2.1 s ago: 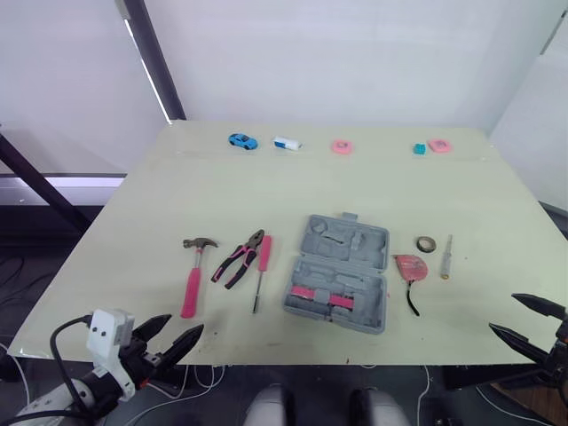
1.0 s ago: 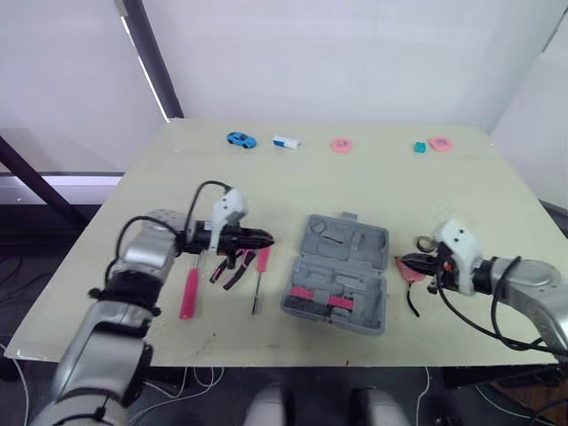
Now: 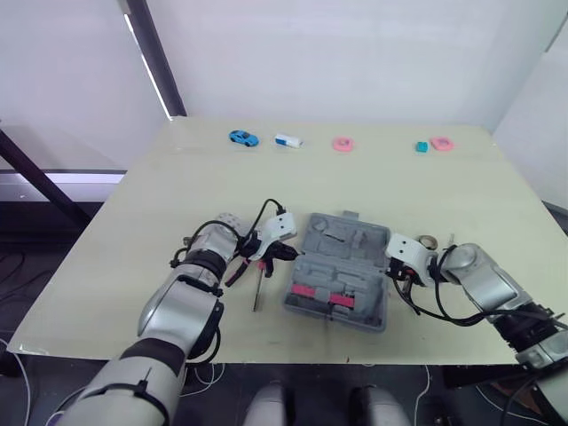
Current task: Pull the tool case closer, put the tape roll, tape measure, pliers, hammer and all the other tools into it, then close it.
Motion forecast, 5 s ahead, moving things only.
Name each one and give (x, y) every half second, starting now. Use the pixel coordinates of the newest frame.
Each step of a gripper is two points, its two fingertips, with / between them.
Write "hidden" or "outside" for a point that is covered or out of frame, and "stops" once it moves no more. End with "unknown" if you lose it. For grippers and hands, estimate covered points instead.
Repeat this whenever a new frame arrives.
grey plastic tool case: (341, 272) (336, 274) (336, 289) (338, 296) (338, 299) (339, 305) (340, 312) (341, 318) (341, 321) stops
left gripper: (297, 253)/(299, 256) (296, 259)/(299, 262) (293, 280)/(295, 281) (293, 286)/(295, 289) (294, 290)/(296, 292) (295, 295)/(296, 297) (294, 301)/(296, 303) (294, 307)/(296, 309) (294, 309)/(296, 312) (290, 310)/(292, 313) (241, 313)/(252, 319)
right gripper: (387, 269)/(385, 272) (377, 270)/(375, 272) (376, 278)/(375, 280) (377, 283)/(375, 285) (378, 286)/(376, 288) (380, 290)/(378, 293) (381, 298)/(379, 300) (382, 305)/(380, 307) (383, 308)/(381, 310) (391, 301)/(389, 304) (433, 299)/(425, 310)

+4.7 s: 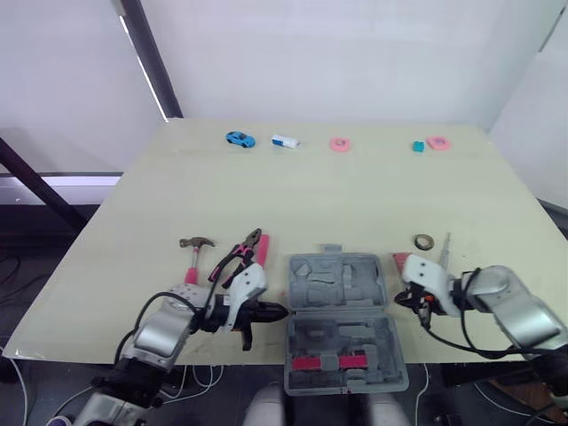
black tape roll: (424, 242) (425, 243) (425, 243) (422, 242) (420, 241) (420, 241) (427, 248) (439, 261) (447, 279) (442, 319) (439, 330)
left gripper: (288, 310)/(289, 313) (211, 315)/(227, 324) (156, 309)/(183, 325) (214, 268)/(235, 294) (252, 250)/(268, 284) (258, 247)/(271, 285) (263, 249)/(275, 286) (269, 252)/(280, 291) (274, 258)/(285, 298) (276, 275)/(283, 322) (277, 284)/(281, 334)
right gripper: (396, 296)/(394, 300) (458, 300)/(446, 317) (507, 297)/(486, 325) (469, 245)/(450, 272) (430, 227)/(421, 243) (421, 235)/(417, 243) (429, 244)/(425, 252) (442, 257)/(438, 266) (451, 276)/(446, 284) (440, 315)/(435, 322) (435, 325)/(430, 332)

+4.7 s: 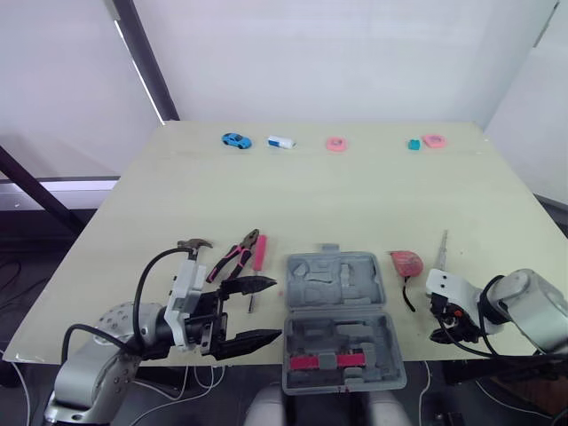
black tape roll: (440, 335) (438, 326) (435, 317) (390, 301) (345, 285) (300, 269) (291, 267) stops
left gripper: (277, 282)/(282, 331) (277, 284)/(280, 335) (277, 287)/(279, 340) (252, 285)/(258, 331) (226, 283)/(237, 322) (201, 281)/(216, 313) (197, 280)/(214, 311) (199, 280)/(215, 310) (201, 280)/(218, 309) (203, 278)/(220, 308) (197, 283)/(217, 310)
right gripper: (436, 331)/(430, 337) (434, 322)/(430, 329) (433, 312)/(430, 321) (388, 297)/(385, 305) (343, 281)/(340, 289) (298, 265)/(295, 273) (285, 257)/(282, 270) (279, 251)/(276, 271) (277, 251)/(275, 272) (281, 258)/(279, 272) (304, 266)/(300, 276)

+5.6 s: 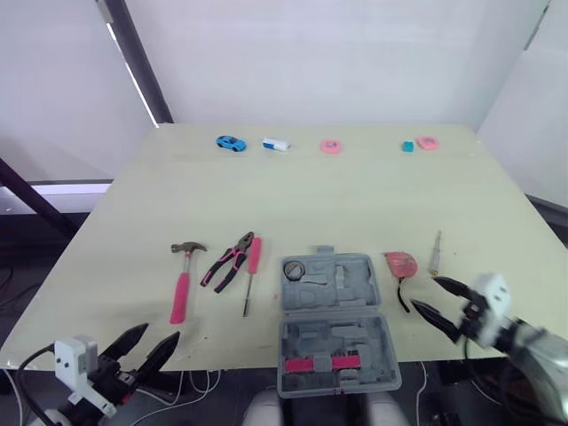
pink tape measure: (401, 264) (403, 265) (402, 265) (401, 265) (407, 275) (416, 311) (421, 327) (423, 330) (424, 331) (424, 331) (416, 323)
left gripper: (149, 323)/(180, 331) (162, 314)/(190, 327) (195, 299)/(215, 324) (229, 284)/(241, 322) (246, 280)/(254, 323) (255, 278)/(262, 327) (259, 280)/(263, 331) (261, 283)/(261, 335) stops
right gripper: (432, 278)/(410, 299) (470, 295)/(443, 315) (442, 290)/(424, 306) (413, 285)/(404, 297) (411, 295)/(407, 300) (425, 334)/(420, 337) (427, 336)/(427, 354) (428, 313)/(436, 356) (423, 310)/(435, 355) (415, 311)/(433, 354) (406, 306)/(420, 342)

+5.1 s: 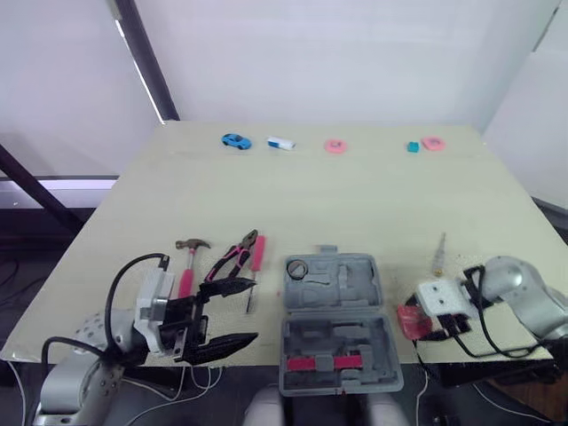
pink tape measure: (414, 321) (359, 269) (363, 272) (358, 271) stops
left gripper: (257, 283)/(258, 334) (232, 268)/(241, 310) (223, 272)/(235, 313) (221, 275)/(233, 316) (226, 275)/(238, 315) (234, 268)/(246, 307) (236, 266)/(247, 305) (239, 263)/(250, 302) (241, 261)/(253, 300) (242, 262)/(254, 301) (245, 262)/(257, 300)
right gripper: (405, 304)/(417, 339) (357, 253)/(359, 284) (360, 256)/(361, 286) (353, 252)/(354, 284) (352, 249)/(352, 277) (356, 256)/(352, 271) (357, 260)/(354, 271) (356, 259)/(352, 274) (357, 260)/(351, 277) stops

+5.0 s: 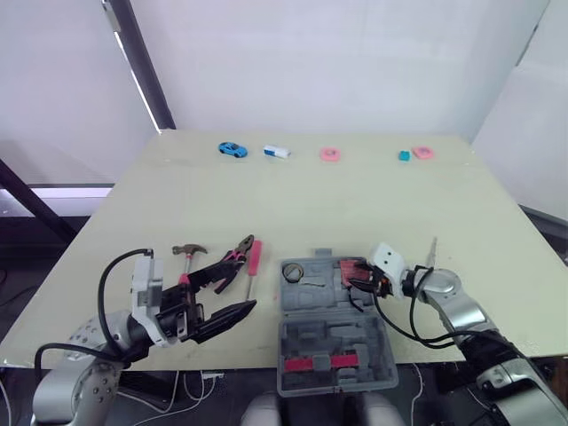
pink and black pliers: (231, 264) (233, 264) (234, 262) (230, 262) (236, 259) (235, 259) (236, 258) (233, 256) (228, 246) (232, 232) (243, 235)
left gripper: (245, 262)/(257, 300) (241, 268)/(254, 303) (199, 299)/(222, 319) (171, 314)/(199, 329) (179, 260)/(213, 272) (214, 246)/(241, 259) (231, 249)/(251, 259) (243, 247)/(248, 255) (240, 237)/(246, 247) (244, 223)/(250, 237) (256, 226)/(260, 242)
right gripper: (354, 264)/(348, 280) (359, 264)/(351, 277) (439, 284)/(421, 302) (484, 300)/(459, 322) (404, 243)/(390, 282) (393, 240)/(382, 281) (395, 241)/(382, 282) (390, 239)/(377, 285) (361, 231)/(351, 280) (312, 224)/(304, 266) (289, 223)/(280, 261)

